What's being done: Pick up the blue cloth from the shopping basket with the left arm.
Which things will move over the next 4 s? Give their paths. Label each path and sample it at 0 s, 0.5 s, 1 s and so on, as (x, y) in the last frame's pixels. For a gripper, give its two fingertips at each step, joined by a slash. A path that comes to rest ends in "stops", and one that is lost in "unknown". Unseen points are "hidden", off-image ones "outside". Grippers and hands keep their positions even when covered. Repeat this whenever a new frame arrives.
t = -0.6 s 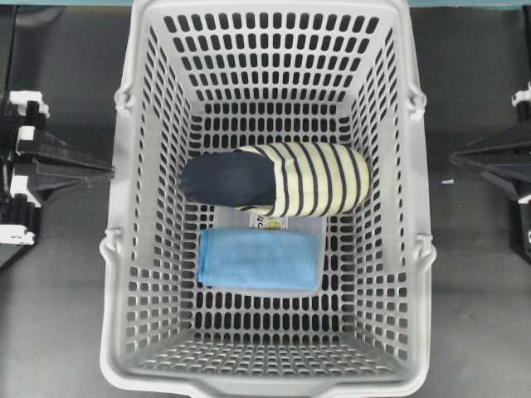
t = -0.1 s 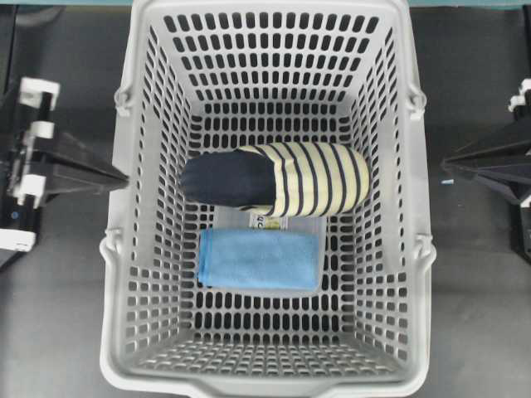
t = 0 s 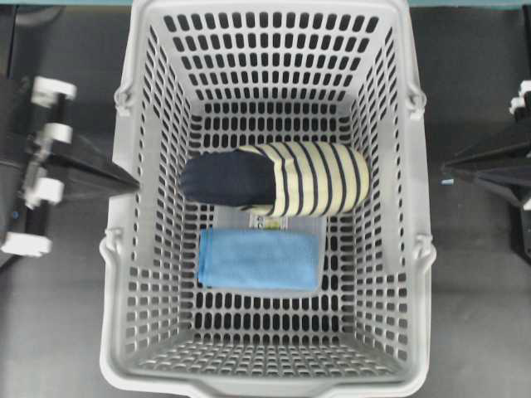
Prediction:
blue cloth: (259, 259) (259, 259) (259, 259) (259, 259) (258, 261) (257, 263) (266, 248) (271, 236) (273, 231)
robot's left gripper: (154, 180)/(153, 186) (234, 203)/(233, 210) (290, 200)/(283, 270) (291, 237)/(282, 297) (279, 242)/(271, 295) (275, 262)/(272, 276) (309, 242)/(306, 261) (303, 228)/(301, 248) (304, 221)/(302, 241)
robot's right gripper: (472, 166)/(470, 154) (474, 185)/(468, 137) (480, 189)/(471, 118) (481, 186)/(473, 115) (479, 189)/(471, 118) (481, 188)/(473, 117) (488, 188)/(479, 116) (492, 187)/(483, 115) (498, 187)/(489, 115)

